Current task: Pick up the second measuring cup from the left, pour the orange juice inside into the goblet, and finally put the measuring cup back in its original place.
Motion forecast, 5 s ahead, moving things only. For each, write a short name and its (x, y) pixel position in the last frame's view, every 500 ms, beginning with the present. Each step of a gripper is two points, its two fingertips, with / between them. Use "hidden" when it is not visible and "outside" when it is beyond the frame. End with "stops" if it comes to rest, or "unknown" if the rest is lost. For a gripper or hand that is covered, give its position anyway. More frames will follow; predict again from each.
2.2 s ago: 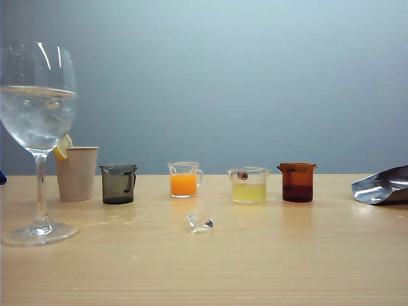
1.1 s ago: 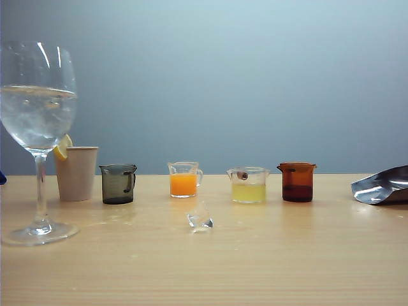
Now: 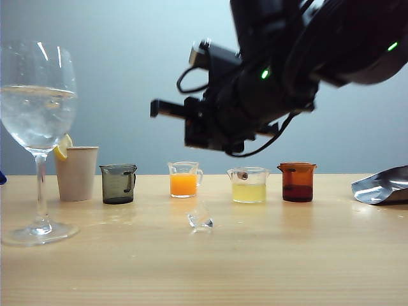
clear measuring cup for orange juice: (184, 180) (184, 180) (184, 180) (184, 180) (187, 179) (190, 178) (189, 171) (179, 141) (167, 96) (152, 69) (120, 50)
clear measuring cup with yellow liquid: (249, 185) (249, 185) (250, 184) (254, 182) (258, 182) stops
robot's right gripper: (185, 146)/(194, 147) (161, 165)/(207, 172) (157, 187)/(198, 190) (158, 187)/(197, 189) (164, 184)/(199, 187) (174, 185)/(197, 186) (172, 183)/(194, 184) (166, 156)/(188, 158) (154, 109)/(176, 114) (138, 77)/(160, 85) (95, 42)/(119, 54)

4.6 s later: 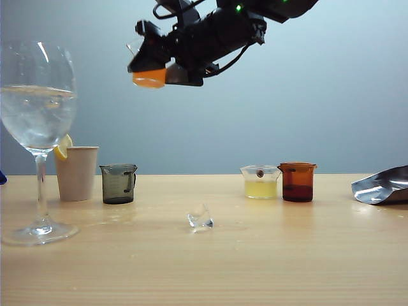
clear measuring cup for orange juice: (149, 64) (111, 45) (97, 27) (94, 21) (91, 32) (85, 31) (81, 32) stops
robot's right gripper: (132, 69)/(154, 79) (84, 42)/(109, 54) (77, 38)/(101, 45) (68, 31)/(91, 33) (81, 47)/(101, 40) (71, 34)/(91, 27) (73, 50)/(88, 34) (80, 53)/(92, 34) (83, 58)/(92, 37) (83, 58)/(90, 36) (81, 57)/(86, 32)

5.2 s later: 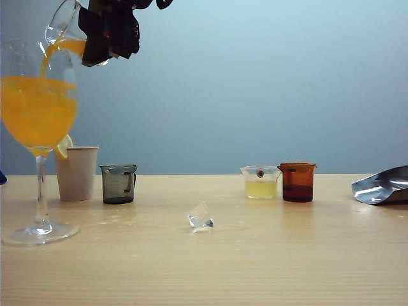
clear measuring cup for orange juice: (80, 33) (77, 26) (68, 12) (65, 8) (64, 5) (64, 4) (64, 4) (80, 6) (124, 12) (175, 55) (181, 113)
robot's right gripper: (87, 59)/(90, 32) (86, 49)/(87, 21) (78, 33)/(77, 2) (76, 29)/outside (75, 25)/outside (75, 25)/outside (73, 25)/outside (67, 23)/outside (110, 26)/(136, 24) (168, 68)/(193, 73) (163, 125)/(187, 128)

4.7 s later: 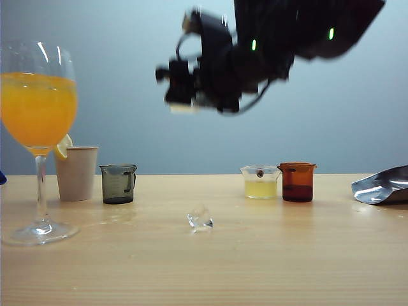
clear measuring cup for orange juice: (183, 91) (179, 134) (176, 169) (174, 174) (177, 181) (180, 182) stops
robot's right gripper: (167, 96)/(192, 100) (162, 145)/(187, 147) (161, 175)/(185, 175) (158, 180)/(181, 180) (163, 190)/(186, 189) (153, 191)/(191, 190) (153, 185)/(193, 184) (173, 184)/(216, 185) (195, 102)/(198, 103) (311, 4)/(313, 6) outside

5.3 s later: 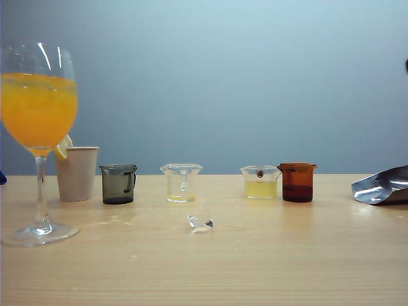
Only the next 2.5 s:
robot's right gripper: outside (400, 139)/(403, 140) (395, 135)/(403, 138) (400, 132)/outside outside outside

